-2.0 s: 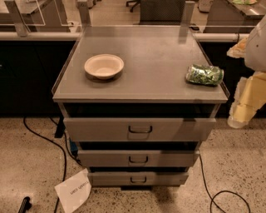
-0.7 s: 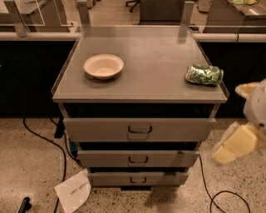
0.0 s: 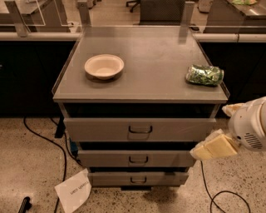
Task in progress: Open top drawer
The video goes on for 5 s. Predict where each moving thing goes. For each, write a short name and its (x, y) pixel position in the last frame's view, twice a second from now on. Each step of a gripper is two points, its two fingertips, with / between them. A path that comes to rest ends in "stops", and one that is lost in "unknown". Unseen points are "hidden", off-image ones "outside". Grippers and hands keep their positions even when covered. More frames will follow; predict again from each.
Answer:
robot gripper with yellow fingers: (192, 154)/(224, 109) (199, 139)/(212, 120) (202, 132)/(207, 125) (201, 133)/(203, 128) (194, 138)/(196, 134) (193, 134)/(196, 130) (194, 133)/(197, 129) (191, 129)/(194, 126) (187, 126)/(190, 122) (188, 122)/(191, 119) (188, 118)/(191, 115)

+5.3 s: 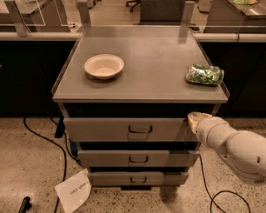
gray drawer with metal handle: (140, 128) (140, 128) (140, 128) (140, 128) (140, 128) (140, 129) (140, 130) (140, 133) (140, 138) stops
robot gripper with yellow fingers: (188, 116)/(192, 113) (191, 113)/(194, 111) (191, 110)/(194, 108) (190, 109)/(194, 108) (191, 111)/(194, 110) (191, 113)/(194, 111) (189, 116)/(192, 114) (187, 120)/(189, 118) (185, 129)/(186, 126) stops

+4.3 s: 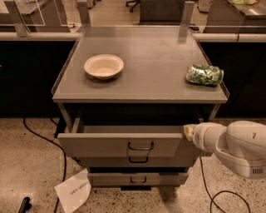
gray drawer with metal handle: (140, 138) (140, 138) (140, 140) (140, 143) (140, 144) (140, 146) (140, 148) stops
robot gripper with yellow fingers: (185, 129)/(186, 126) (184, 129)/(186, 126) (184, 131)/(186, 128) (184, 134)/(186, 132) (184, 139)/(185, 136) (188, 139)/(189, 136) (192, 140)/(193, 136) (194, 140)/(194, 136) (191, 140)/(191, 136) (190, 134)/(190, 131) (189, 129)/(189, 126)

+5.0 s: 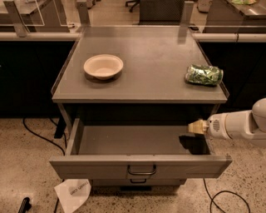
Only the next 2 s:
robot gripper with yellow fingers: (189, 129)/(189, 126) (189, 129)/(189, 126) (189, 129)/(189, 126) (186, 128)/(191, 126) (175, 127)/(197, 126)

